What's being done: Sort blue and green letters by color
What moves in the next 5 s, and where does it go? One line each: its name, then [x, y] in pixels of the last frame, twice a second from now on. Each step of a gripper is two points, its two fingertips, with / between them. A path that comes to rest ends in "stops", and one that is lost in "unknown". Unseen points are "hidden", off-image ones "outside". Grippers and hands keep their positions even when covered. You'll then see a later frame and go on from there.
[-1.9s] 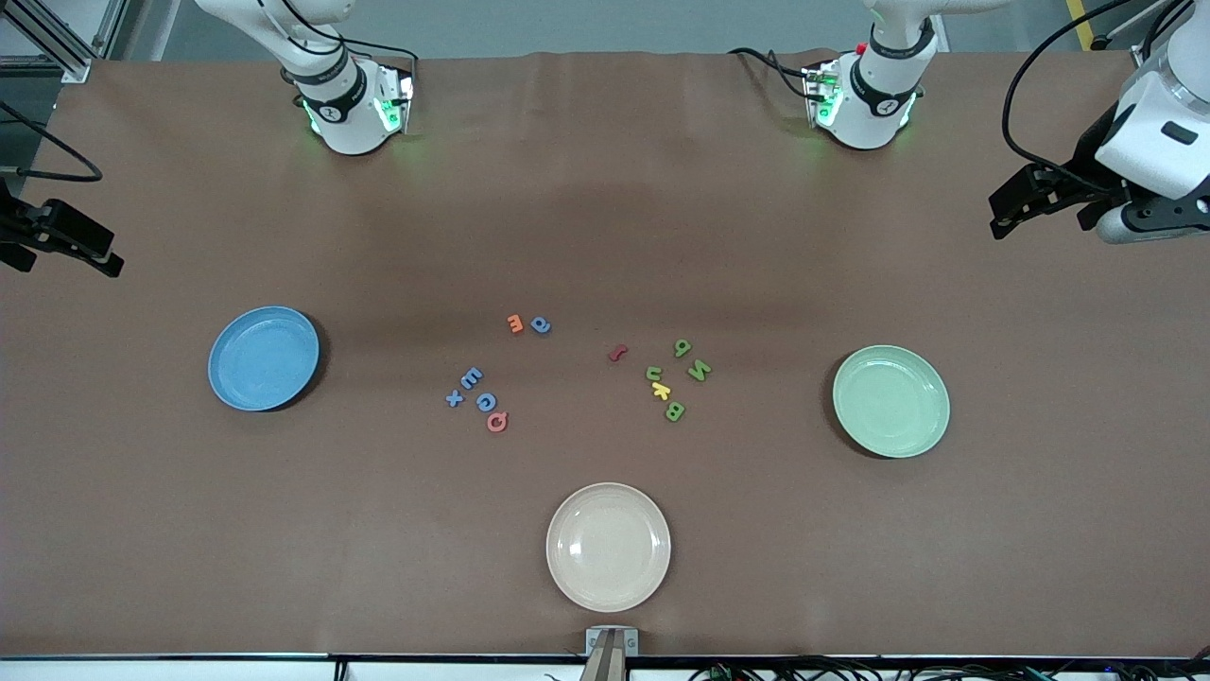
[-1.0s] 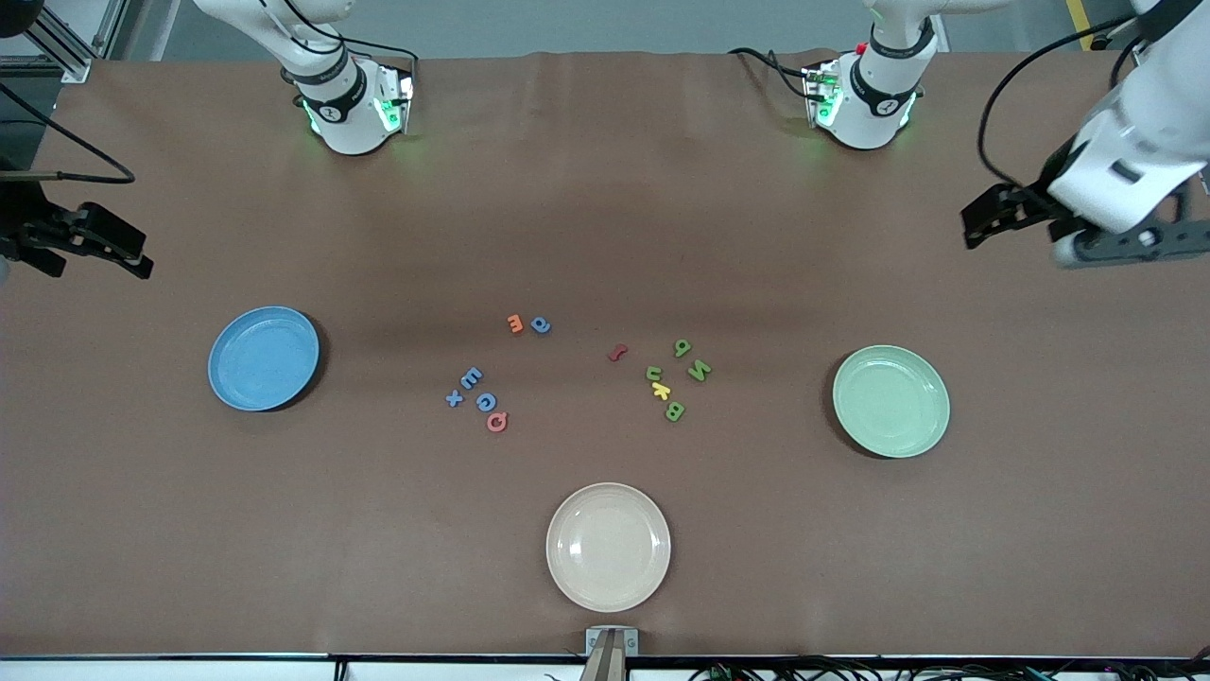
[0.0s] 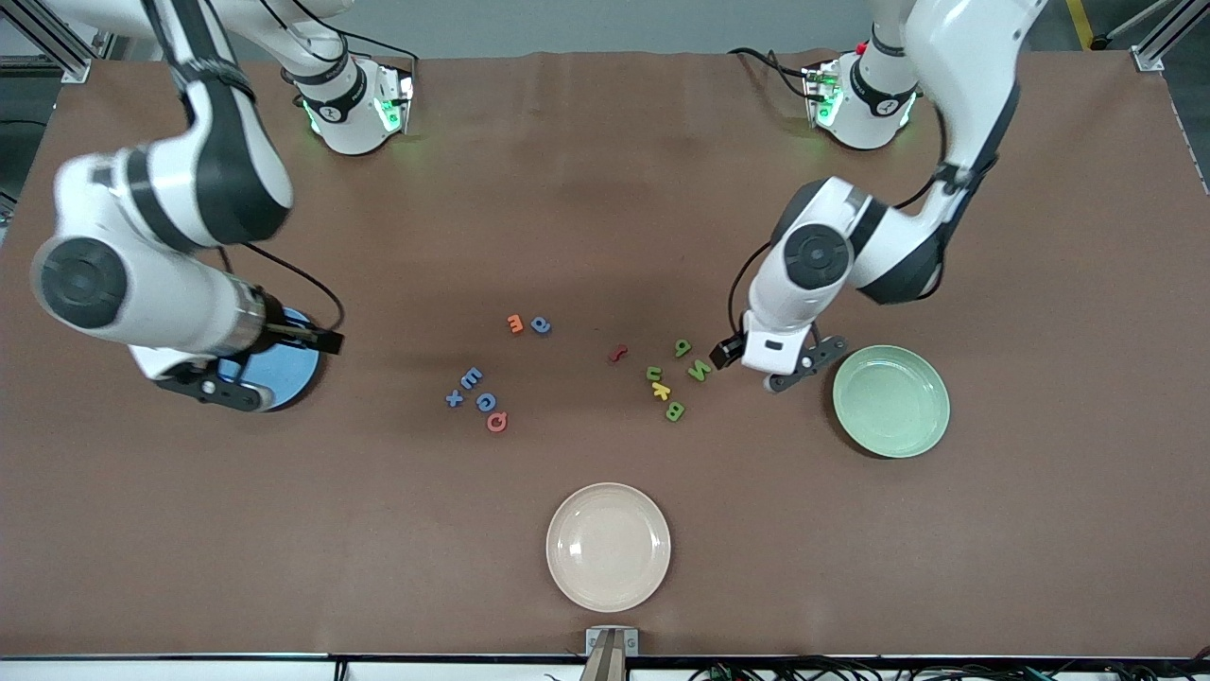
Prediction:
green letter N: [700, 371] hidden hidden hidden hidden hidden hidden hidden [887, 384] stops
robot's left gripper: [725, 362]/[768, 335] [700, 380]/[731, 349] [688, 378]/[711, 351] [692, 377]/[705, 361] [723, 395]/[733, 381] [820, 396]/[833, 384] [879, 386]/[894, 376] [856, 396]/[896, 371] [751, 415]/[785, 381] [692, 421]/[716, 386] [667, 433]/[684, 397]
robot's right gripper: [280, 328]/[339, 344] [383, 341]/[424, 372] [421, 360]/[455, 394] [430, 376]/[460, 410] [436, 383]/[463, 414] [445, 390]/[464, 412] [450, 400]/[458, 409] [406, 398]/[416, 406] [276, 383]/[290, 386] [247, 365]/[260, 364] [236, 352]/[249, 351]

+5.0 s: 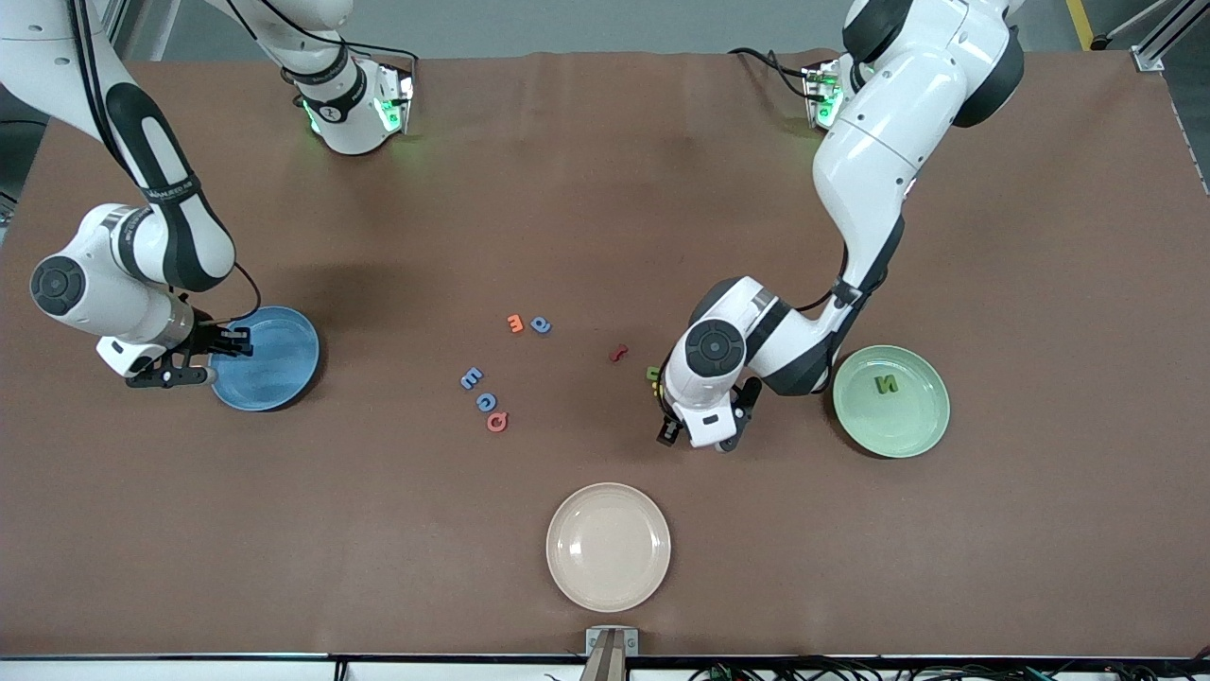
robot's left gripper: [667, 433]/[684, 398] [669, 430]/[678, 409] [699, 432]/[708, 416] [786, 420]/[799, 404] [874, 401]/[888, 389] [870, 392]/[885, 382] [875, 397]/[897, 381] [826, 412]/[864, 379] [706, 405]/[738, 373] [647, 389]/[676, 364] [642, 384]/[667, 362]
robot's right gripper: [236, 352]/[249, 351] [231, 351]/[261, 348] [253, 352]/[299, 356] [351, 346]/[391, 367] [414, 346]/[448, 373] [439, 362]/[470, 391] [454, 364]/[483, 390] [461, 370]/[479, 386] [455, 377]/[465, 385] [353, 371]/[366, 375] [278, 356]/[292, 356]

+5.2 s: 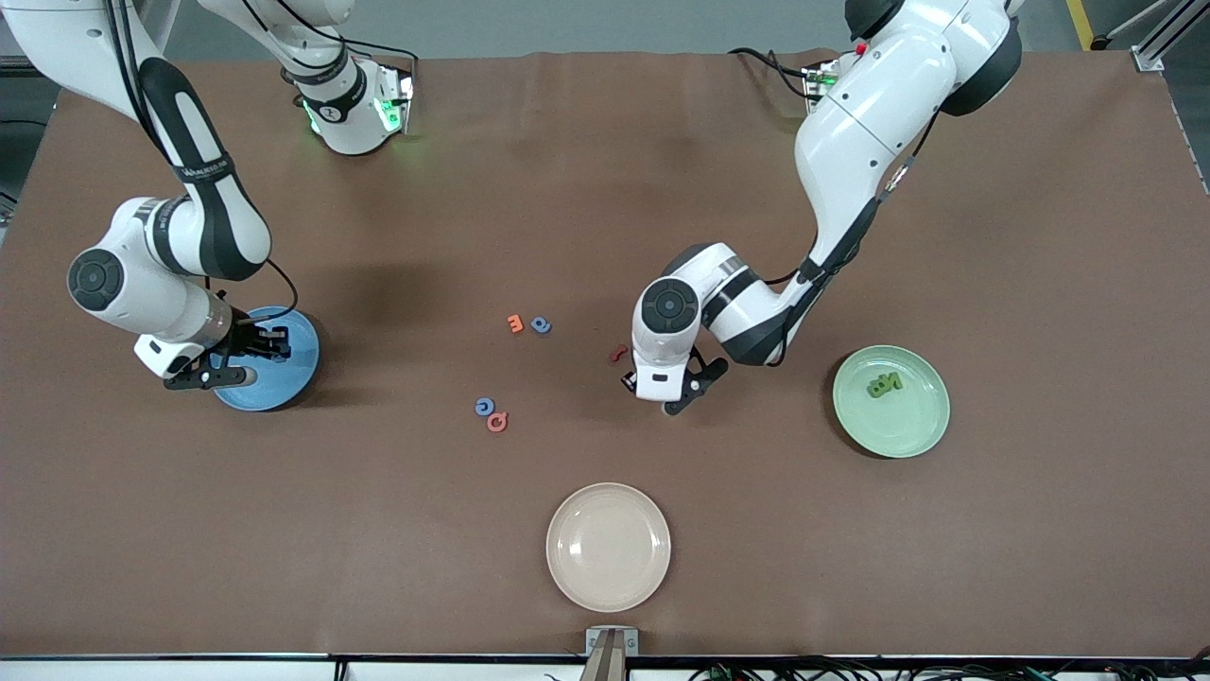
robot's left gripper: [642, 383]/[666, 362] [647, 378]/[659, 368] [649, 391]/[661, 380] [727, 408]/[740, 396] [831, 409]/[846, 399] [890, 394]/[906, 386] [879, 376]/[897, 368] [853, 388]/[897, 367] [760, 373]/[800, 343] [686, 364]/[716, 336] [673, 364]/[697, 335]
robot's right gripper: [273, 355]/[287, 353] [283, 363]/[296, 361] [268, 365]/[308, 359] [313, 358]/[358, 366] [374, 369]/[424, 360] [433, 394]/[474, 362] [463, 416]/[499, 380] [462, 427]/[496, 391] [472, 423]/[496, 398] [479, 419]/[494, 403] [470, 416]/[484, 403]

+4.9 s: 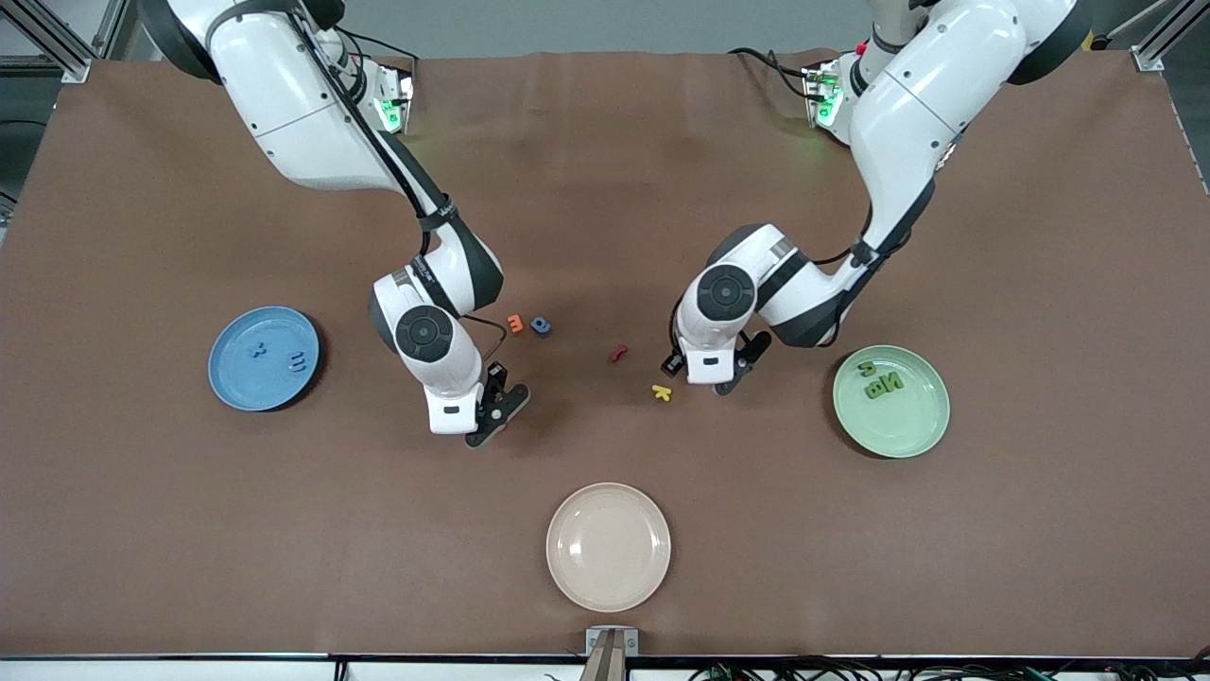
robot's left gripper: [675, 365]/[699, 336] [674, 367]/[697, 338] [670, 368]/[691, 342] [672, 367]/[683, 353] [694, 380]/[706, 366] [734, 388]/[747, 374] [769, 402]/[783, 389] [856, 408]/[872, 396] [889, 392]/[905, 382] [891, 398]/[926, 376] [923, 414]/[976, 382]
robot's right gripper: [478, 418]/[491, 404] [404, 405]/[419, 391] [308, 375]/[324, 361] [262, 361]/[278, 349] [258, 354]/[274, 343] [255, 358]/[287, 335] [286, 360]/[325, 347] [359, 348]/[398, 363] [405, 324]/[437, 358] [488, 305]/[510, 346] [527, 305]/[546, 341]

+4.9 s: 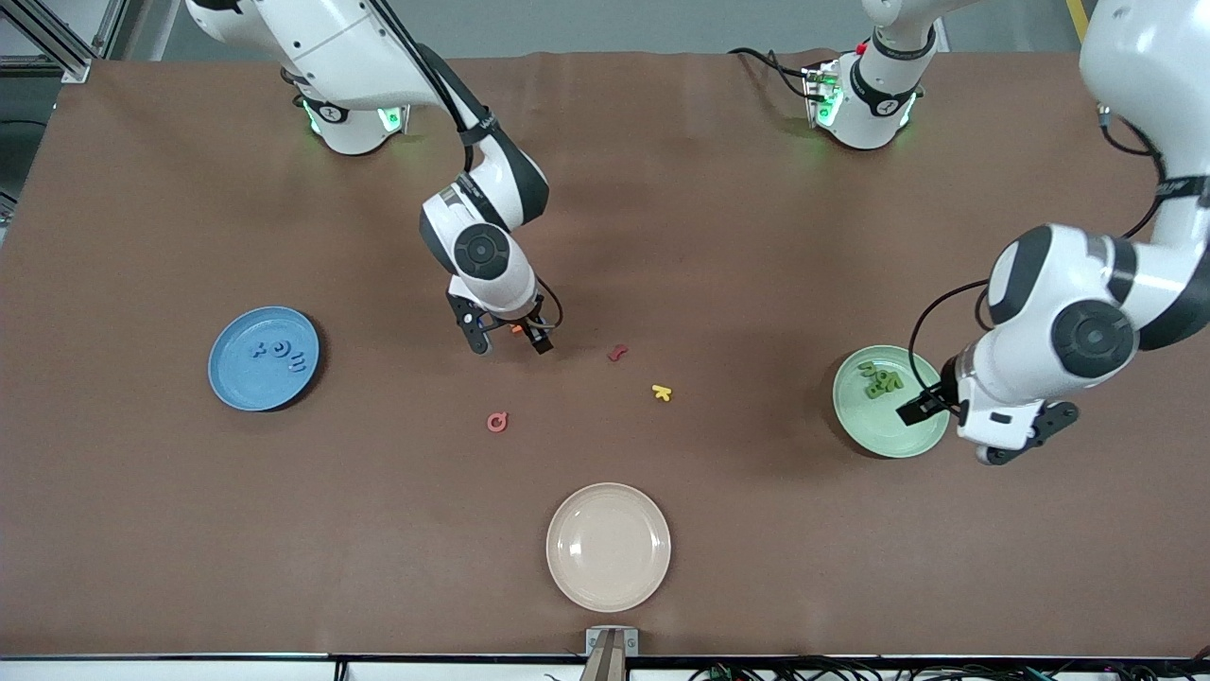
robot's left gripper: [910, 412]/[959, 381] [966, 375]/[1035, 349] [1011, 307]/[1092, 292] [1033, 253]/[1116, 242] [1039, 232]/[1122, 221] [1033, 232]/[1116, 222] [1034, 231]/[1117, 221] [1030, 228]/[1114, 218] [1018, 225]/[1102, 217] [1013, 225]/[1097, 217] [1007, 239]/[1090, 232]
robot's right gripper: [522, 301]/[543, 341] [530, 311]/[545, 341] [538, 313]/[550, 338] [540, 319]/[549, 337] [540, 322]/[548, 337] [522, 318]/[532, 333] [425, 328]/[440, 341] [300, 349]/[318, 356] [262, 366]/[281, 369] [251, 377]/[270, 378] [253, 380]/[272, 381]

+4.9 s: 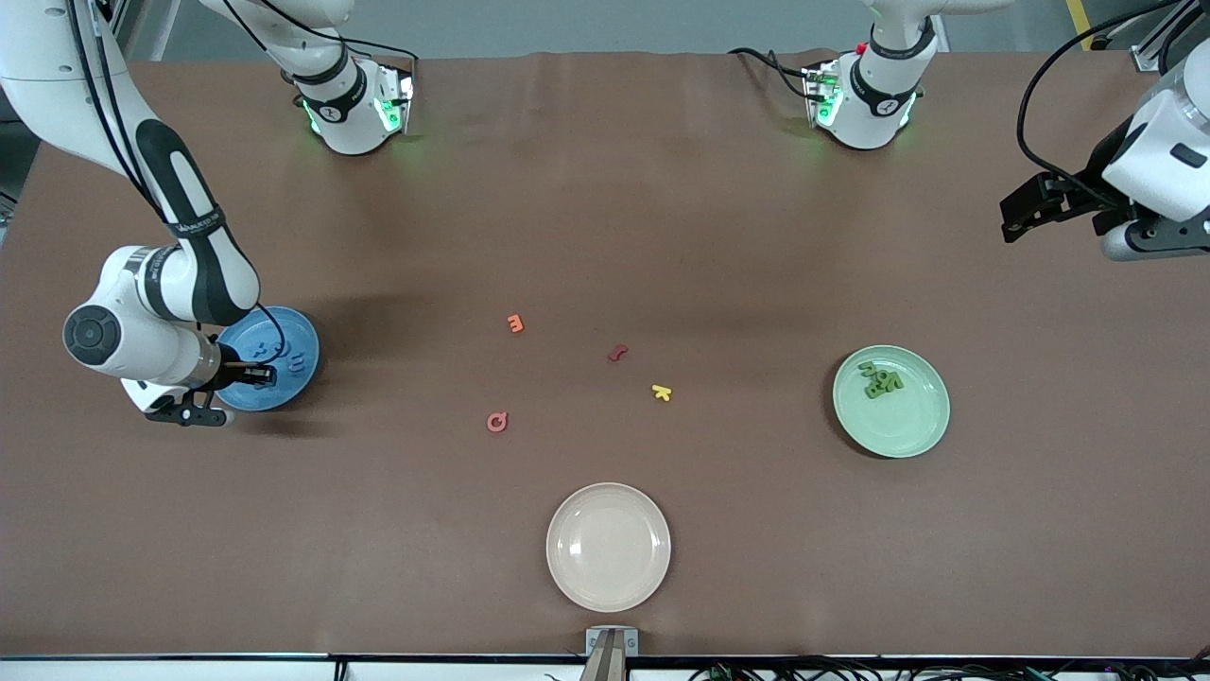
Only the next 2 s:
robot's right gripper: [254, 380]/[272, 381] [228, 379]/[276, 383] [176, 332]/[234, 337] [100, 257]/[170, 264] [37, 249]/[115, 257]

